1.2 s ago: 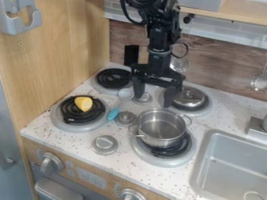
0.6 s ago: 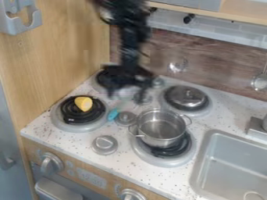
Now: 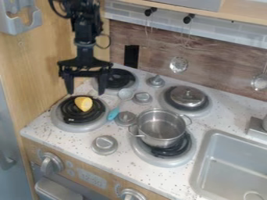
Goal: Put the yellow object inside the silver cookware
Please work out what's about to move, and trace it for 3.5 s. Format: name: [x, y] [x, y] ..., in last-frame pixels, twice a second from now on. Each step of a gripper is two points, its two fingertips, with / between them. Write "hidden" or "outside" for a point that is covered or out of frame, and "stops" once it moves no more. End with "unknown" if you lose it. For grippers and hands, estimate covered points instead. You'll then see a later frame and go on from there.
yellow toy corn piece: [83, 104] [83, 104] [83, 104] [83, 104] [83, 104] [108, 108] [134, 113] [160, 118]
black robot gripper: [70, 94]/[101, 95] [68, 99]/[96, 99] [67, 104]/[94, 102] [70, 110]/[96, 108] [73, 112]/[94, 111] [98, 115]/[119, 117] [123, 119]/[144, 122] [148, 122]/[169, 128]

